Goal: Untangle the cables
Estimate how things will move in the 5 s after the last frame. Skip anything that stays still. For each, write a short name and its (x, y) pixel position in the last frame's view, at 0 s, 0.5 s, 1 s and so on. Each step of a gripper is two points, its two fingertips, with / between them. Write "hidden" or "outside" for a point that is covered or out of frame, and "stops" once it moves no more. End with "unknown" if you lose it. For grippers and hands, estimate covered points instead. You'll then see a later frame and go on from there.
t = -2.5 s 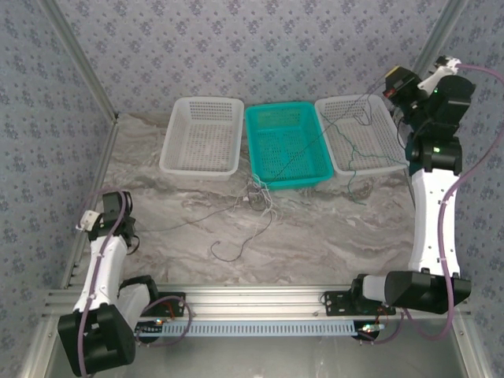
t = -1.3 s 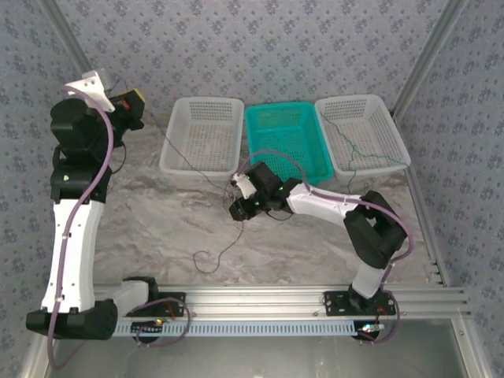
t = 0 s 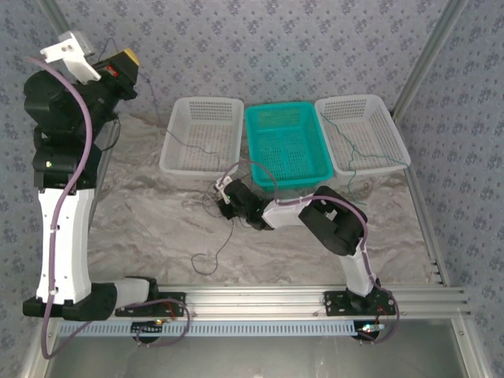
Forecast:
black cable: (163, 126) (156, 101) (211, 83) (266, 114) (279, 141) (281, 144) stops
black cable: (243, 197) (248, 199) (253, 201) (255, 202) (255, 202) (255, 202) (255, 202) (255, 202) (255, 202) (256, 203) (258, 205)
robot's left gripper: (130, 52)/(130, 52) outside outside (264, 44)/(264, 44) (274, 98)/(286, 97) (218, 92)/(237, 93) (198, 183)/(216, 182) (203, 201)/(219, 199) (209, 200)/(213, 199) (209, 186)/(209, 186) (217, 185)/(217, 185)
robot's right gripper: (221, 200)/(224, 198) (245, 214)/(252, 209) (259, 189)/(275, 181) (295, 185)/(314, 182) (303, 187)/(324, 185) (287, 193)/(308, 190) (261, 201)/(281, 195) (256, 216)/(274, 208) (243, 205)/(262, 195) (231, 194)/(250, 180) (222, 184)/(240, 168)

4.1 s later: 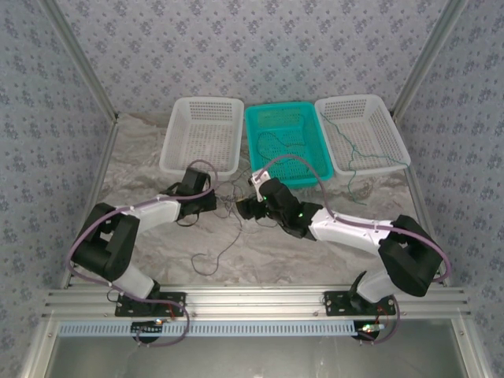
black cable: (220, 235) (219, 237) (218, 239) (196, 208) (174, 177) (151, 146) (177, 133) (204, 125) (234, 134) (264, 143) (287, 150)
black cable: (255, 202) (257, 204) (258, 206) (261, 205) (264, 204) (266, 204) stops
white cable: (235, 205) (237, 206) (239, 206) (250, 211) (261, 215) (272, 219) (276, 220) stops
white cable: (232, 201) (234, 201) (235, 202) (245, 205) (254, 209) (263, 213) stops
white cable: (239, 210) (241, 211) (242, 213) (250, 214) (259, 216) (268, 217) stops
robot's left gripper: (210, 201)/(212, 200) (210, 178)/(210, 178) (216, 192)/(216, 192) (201, 174)/(201, 174) (146, 118)/(146, 118) (123, 80)/(123, 80) (161, 93)/(161, 93) (176, 92)/(176, 92) (170, 113)/(182, 118) (188, 163)/(203, 166) (194, 179)/(212, 181)
robot's right gripper: (240, 201)/(260, 191) (227, 192)/(247, 177) (221, 192)/(234, 176) (212, 188)/(213, 188) (242, 219)/(245, 216) (249, 228)/(265, 213) (218, 170)/(238, 145) (211, 124)/(213, 122) (234, 77)/(234, 77) (289, 45)/(290, 44) (279, 123)/(291, 121)

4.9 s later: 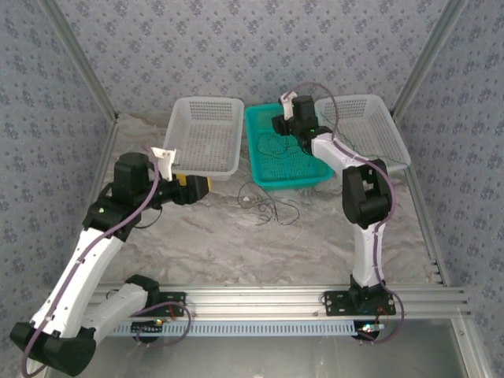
white cable: (279, 220) (279, 220) (279, 220) (279, 220) (279, 220) (277, 223) (276, 231) (276, 246) (276, 261) (276, 267) (276, 267)
white cable: (265, 213) (265, 213) (265, 213) (265, 213) (265, 213) (266, 218) (267, 227) (269, 240) (272, 253) (272, 258) (272, 258)
white cable: (272, 217) (272, 217) (272, 217) (272, 217) (272, 217) (271, 221) (272, 230) (274, 243) (276, 257) (277, 262) (277, 262)
robot's left gripper: (192, 179)/(210, 181) (211, 184)/(229, 186) (228, 180)/(245, 184) (234, 179)/(250, 184) (230, 203)/(247, 206) (227, 206)/(246, 205) (228, 201)/(247, 200) (231, 196)/(246, 195) (228, 201)/(244, 203) (234, 205)/(251, 213) (241, 208)/(248, 216)
robot's right gripper: (277, 118)/(288, 115) (290, 124)/(306, 117) (290, 158)/(303, 150) (285, 135)/(305, 133) (276, 202)/(299, 197) (261, 226)/(281, 218) (267, 232)/(268, 232) (272, 247)/(273, 246) stops

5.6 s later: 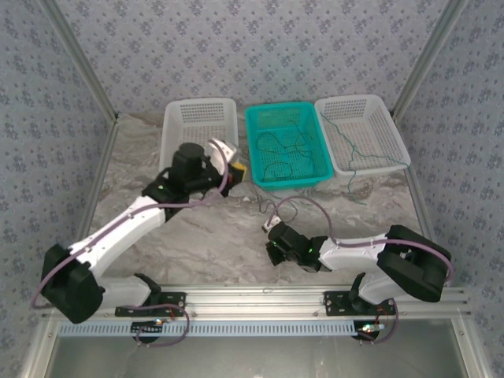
black cable: (266, 199) (243, 161) (252, 69) (244, 71) (260, 93) (276, 116) (280, 130) (281, 141) (281, 150) stops
white cable: (275, 265) (273, 263) (272, 261) (272, 261) (271, 260) (270, 259) (270, 257) (270, 255) (268, 247) (258, 212) (257, 188)
white cable: (271, 256) (269, 254) (269, 253) (268, 251) (266, 250) (265, 250) (265, 248) (266, 246) (264, 239) (259, 209) (263, 191)
white cable: (276, 261) (274, 259) (273, 258) (272, 256) (271, 255) (270, 254) (271, 254) (272, 253) (272, 246) (269, 220) (273, 201)
robot's left gripper: (246, 170)/(246, 170) (239, 89)/(239, 89) (250, 0)/(250, 0) outside outside (290, 30)/(290, 30) (281, 94)/(287, 95) (266, 98)/(284, 101) (220, 137)/(239, 144) (208, 183)/(225, 181) (222, 180)/(230, 170)
robot's right gripper: (271, 243)/(272, 243) (270, 241)/(270, 241) (269, 240)/(269, 240) (267, 238)/(268, 238) (265, 236)/(266, 235) (264, 234)/(265, 234) (265, 234)/(265, 233) (265, 233)/(265, 233) (271, 230)/(272, 230) (271, 206)/(272, 206) (277, 187)/(277, 186)

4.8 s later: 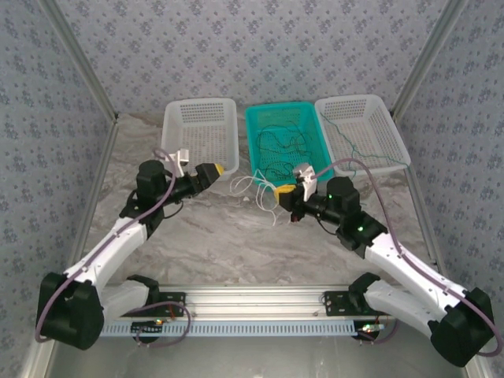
white cable: (257, 191) (257, 182) (234, 157) (207, 118) (197, 74) (178, 59) (187, 77) (199, 125) (201, 139) (202, 144) (202, 144)
white cable: (261, 194) (265, 187) (270, 204) (281, 222) (285, 227) (283, 225) (283, 225) (283, 225) (271, 214) (256, 201) (251, 191)
white cable: (272, 204) (275, 198) (279, 211) (288, 227) (291, 232) (289, 231) (288, 231) (288, 231) (281, 220) (272, 206) (265, 201)
robot's left gripper: (212, 178)/(222, 169) (235, 176)/(240, 170) (204, 133)/(204, 133) (178, 84)/(178, 84) (148, 7)/(148, 7) outside (160, 23)/(160, 23) (183, 79)/(184, 79) (184, 104)/(199, 100) (202, 92)/(216, 96) (237, 157)/(245, 171)
robot's right gripper: (275, 192)/(276, 191) (276, 183)/(277, 183) (280, 191)/(280, 190) (292, 219)/(292, 219) (292, 226)/(292, 225) (288, 223)/(289, 223) (288, 221)/(289, 221) (289, 222)/(289, 222) (288, 220)/(288, 220) (278, 196)/(278, 196) (265, 167)/(265, 167)

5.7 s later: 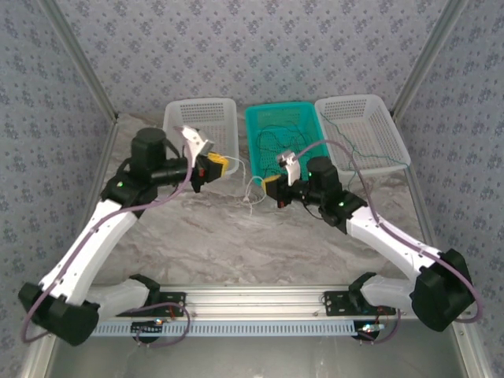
white cable: (245, 178) (228, 169) (219, 138) (198, 130) (196, 138) (194, 146) stops
white cable: (256, 193) (259, 218) (275, 239) (270, 239) (264, 234) (258, 229) (244, 200) (238, 181) (235, 171) (231, 162) (227, 154)
robot's left gripper: (228, 163)/(228, 164) (194, 131)/(194, 131) (186, 126)/(187, 126) (176, 93)/(176, 93) (170, 87)/(178, 87) (171, 93)/(183, 93) (221, 144)/(229, 151) (235, 163)/(241, 168) (236, 166)/(236, 166) (237, 154)/(237, 154) (221, 145)/(221, 145)
robot's right gripper: (262, 184)/(263, 183) (270, 213)/(271, 213) (278, 236)/(278, 236) (274, 235)/(274, 235) (270, 237)/(271, 236) (264, 229)/(265, 229) (250, 187)/(250, 187) (243, 167)/(243, 167) (246, 155)/(247, 154) (231, 164)/(240, 155) (237, 167)/(245, 162)

